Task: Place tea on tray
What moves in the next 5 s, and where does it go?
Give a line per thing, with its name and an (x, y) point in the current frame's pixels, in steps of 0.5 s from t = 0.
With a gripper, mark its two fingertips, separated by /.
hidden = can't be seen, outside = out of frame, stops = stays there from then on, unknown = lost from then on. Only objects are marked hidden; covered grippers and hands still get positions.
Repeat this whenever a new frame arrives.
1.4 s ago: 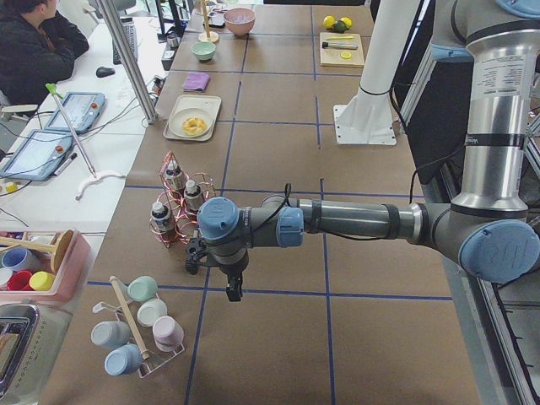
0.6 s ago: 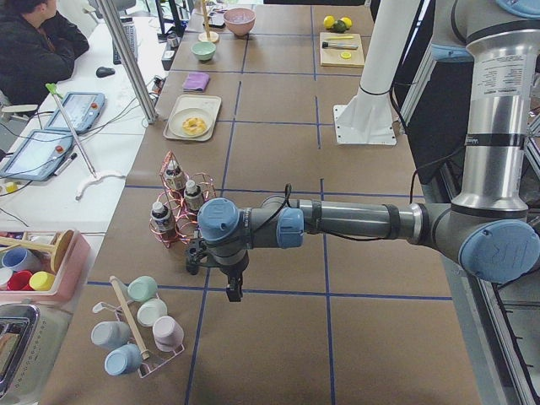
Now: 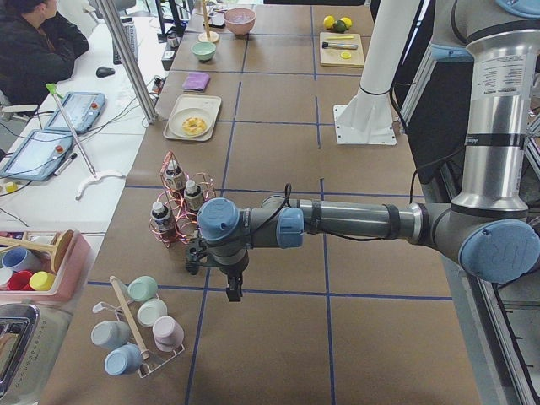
robot's left gripper: (239, 295)/(241, 264) (238, 295)/(241, 264) (234, 288)/(238, 258) (223, 253)/(233, 226) (208, 216)/(224, 194) (205, 196)/(218, 174) (198, 186)/(206, 164) (193, 184)/(200, 164) (189, 192)/(196, 172) (189, 193)/(195, 178) (188, 193)/(194, 179)

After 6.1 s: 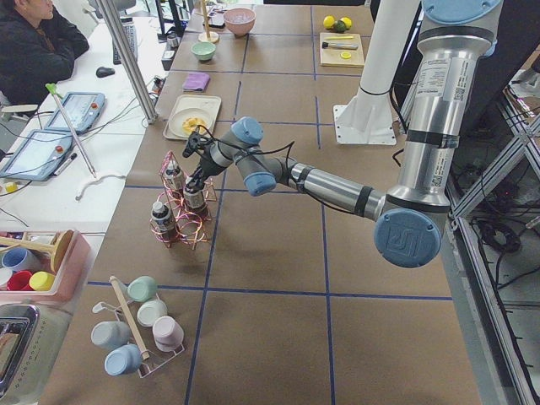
tea bottle with white cap: (195, 201) (192, 198) (192, 186) (199, 166) (213, 146) (231, 130) (249, 114) (263, 102) stops
robot's left gripper: (189, 188)/(192, 181) (183, 186)/(186, 178) (180, 173)/(183, 165) (194, 141)/(197, 132) (213, 115)/(215, 108) (244, 94)/(245, 88) (255, 86)/(256, 81) (261, 86)/(262, 81) (259, 89)/(261, 85) (259, 91)/(261, 84) (261, 85)/(264, 71)

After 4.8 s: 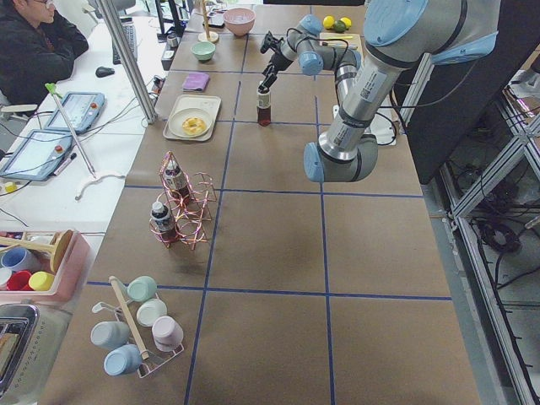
robot's left gripper: (260, 90)/(263, 77) (260, 82)/(264, 68) (253, 108)/(256, 92) (250, 134)/(253, 119) (255, 165)/(261, 150) (261, 181)/(267, 166) (266, 183)/(271, 167) (265, 185)/(271, 168) stops
robot's right gripper: outside outside outside (242, 18)/(243, 10) (246, 42)/(248, 34) (255, 62)/(257, 52) (257, 79)/(261, 68) (258, 88)/(261, 76) (259, 89)/(261, 81) stops

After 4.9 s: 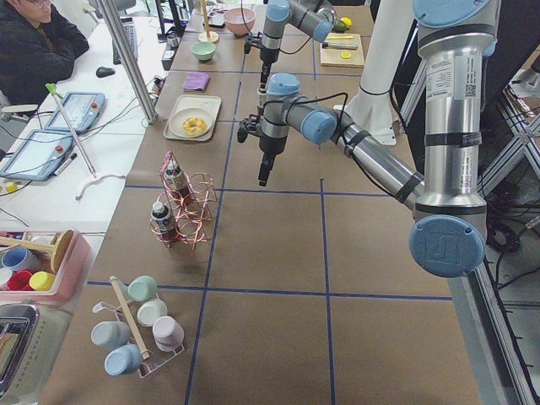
tea bottle with white cap: (264, 105) (262, 101) (260, 97) (239, 86) (212, 74) (204, 79) (197, 83) stops
robot's left gripper: (262, 186)/(268, 168) (262, 185)/(268, 168) (262, 185)/(268, 168) (260, 189)/(266, 171) (258, 192)/(264, 174) (255, 192)/(262, 174) stops
robot's right gripper: (261, 89)/(262, 83) (262, 89)/(263, 84) (261, 85)/(262, 81) (243, 64)/(244, 60) (212, 56)/(214, 52) (200, 62)/(202, 58) (193, 66)/(195, 62) stops

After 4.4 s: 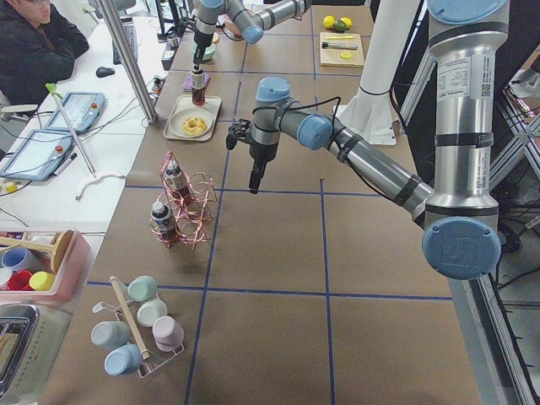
robot's left gripper: (254, 193)/(260, 174) (253, 192)/(260, 173) (253, 193)/(259, 174) (252, 199)/(259, 179) (242, 245)/(249, 219) (245, 283)/(249, 253) (250, 296)/(253, 265) (249, 296)/(252, 265) (247, 294)/(250, 263) stops
robot's right gripper: (195, 69)/(197, 65) (195, 70)/(198, 63) (195, 65)/(200, 55) (222, 39)/(223, 29) (251, 14)/(248, 5) outside outside outside outside stops

